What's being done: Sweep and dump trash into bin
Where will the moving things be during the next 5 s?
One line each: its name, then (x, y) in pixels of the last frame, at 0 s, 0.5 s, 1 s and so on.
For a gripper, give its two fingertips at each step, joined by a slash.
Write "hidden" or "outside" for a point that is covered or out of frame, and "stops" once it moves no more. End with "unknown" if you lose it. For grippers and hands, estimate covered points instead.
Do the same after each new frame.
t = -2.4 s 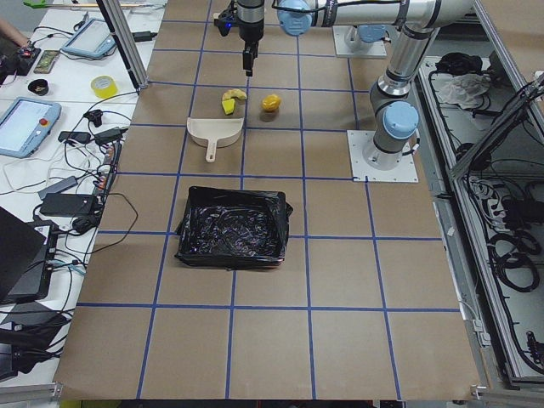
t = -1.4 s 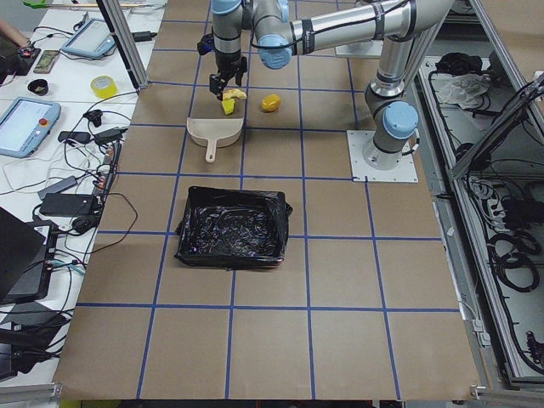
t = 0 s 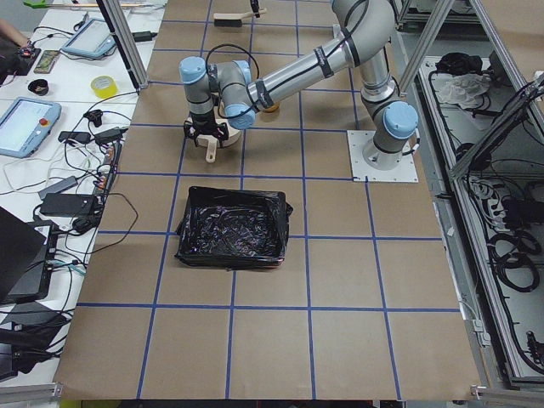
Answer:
beige dustpan: (214, 134) (214, 134) (214, 134) (213, 134) (214, 133) (218, 132) (221, 131) (221, 131) (222, 131) (226, 131) (250, 129)
hand brush with black bristles: (233, 19) (233, 17) (233, 19) (229, 28) (234, 46) (241, 68) (240, 86) (230, 101) (221, 97) (215, 87) (238, 65)
yellow sponge piece: hidden hidden hidden (228, 106) (228, 106) (228, 106) (228, 106) hidden hidden hidden (257, 127)
robot's left gripper: (199, 145)/(221, 147) (201, 152)/(223, 152) (204, 154)/(226, 152) (207, 154)/(222, 153) (210, 152)/(218, 152) (217, 149)/(225, 148) (218, 149)/(226, 148) (218, 149)/(226, 148) (218, 149)/(226, 148) (221, 147)/(230, 147) (244, 145)/(252, 145)
robot's right gripper: (258, 20)/(258, 13) (259, 19)/(259, 15) (257, 15)/(257, 12) (253, 25)/(253, 21) (261, 52)/(262, 48) (266, 75)/(268, 71) (264, 87)/(266, 83) (255, 110)/(257, 106) (248, 115)/(250, 112) (247, 92)/(248, 88) (266, 64)/(267, 60)

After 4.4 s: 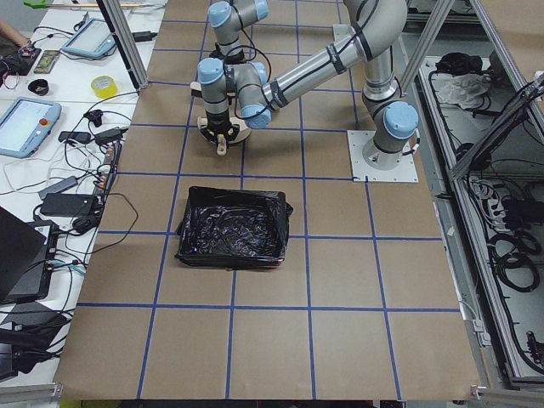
beige dustpan: (224, 131) (247, 129) (259, 128) (262, 128) (264, 127) (264, 127) (264, 127) (262, 127) (257, 127) (247, 131) (237, 136)
hand brush with black bristles: (212, 89) (236, 67) (258, 64) (280, 73) (293, 78) hidden hidden hidden (274, 105) (257, 72) (239, 36)
orange-yellow potato-shaped lump: hidden (271, 103) (271, 103) (271, 103) (268, 105) (260, 111) (252, 116) (246, 118) (242, 119) (231, 124) (220, 130)
robot's left gripper: (220, 148)/(228, 147) (242, 146)/(250, 146) (257, 142)/(265, 142) (258, 143)/(267, 143) (259, 144)/(267, 144) (259, 144)/(268, 144) (259, 144)/(267, 144) (257, 144)/(265, 143) (253, 143)/(261, 143) (249, 145)/(257, 144) (241, 155)/(250, 153)
robot's right gripper: (246, 96)/(248, 93) (262, 66)/(263, 62) (291, 62)/(292, 58) (311, 76)/(312, 72) (319, 88)/(320, 84) (311, 101)/(312, 97) (303, 116)/(303, 112) (300, 121)/(301, 117) (303, 107)/(303, 103) (295, 80)/(295, 75) (267, 35)/(268, 32)

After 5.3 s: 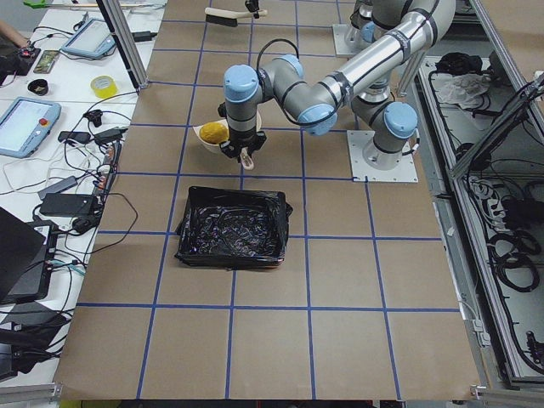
beige dustpan: (231, 139) (240, 169) (249, 200) (258, 231) (248, 233) (240, 229) (231, 212) (222, 191) (213, 160) (206, 132) (204, 120)
yellow sponge piece: hidden hidden hidden (252, 236) (243, 228) (235, 215) (239, 231) (241, 242) stops
orange-yellow potato-shaped lump: (214, 133) (221, 162) (228, 192) (234, 221) (219, 217) (207, 212) stops
robot's left gripper: (240, 161)/(249, 158) (259, 200)/(269, 196) (268, 235)/(278, 231) (262, 259)/(274, 257) (238, 247)/(251, 247) (228, 228)/(241, 230) (224, 211)/(237, 213) (209, 195)/(220, 198) (201, 175)/(212, 178) (196, 150)/(205, 151) (195, 141)/(203, 142)
robot's right gripper: (258, 20)/(259, 17) (251, 15)/(252, 13) (254, 17)/(254, 14) (256, 19)/(256, 16) (256, 18)/(256, 13) (253, 7)/outside outside outside outside stops

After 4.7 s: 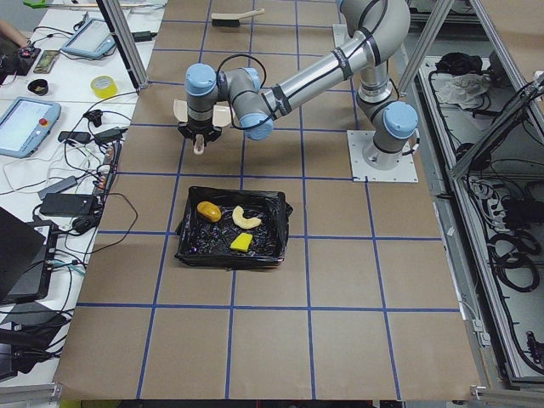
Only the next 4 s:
beige dustpan: (202, 119) (206, 121) (209, 123) stops
robot's left gripper: (196, 144)/(205, 145) (195, 142)/(203, 143) (198, 145)/(206, 145) (202, 144)/(210, 144) (196, 138)/(217, 139) (203, 120)/(227, 115) (216, 97)/(237, 86) (231, 78)/(245, 63) (255, 68)/(259, 50)

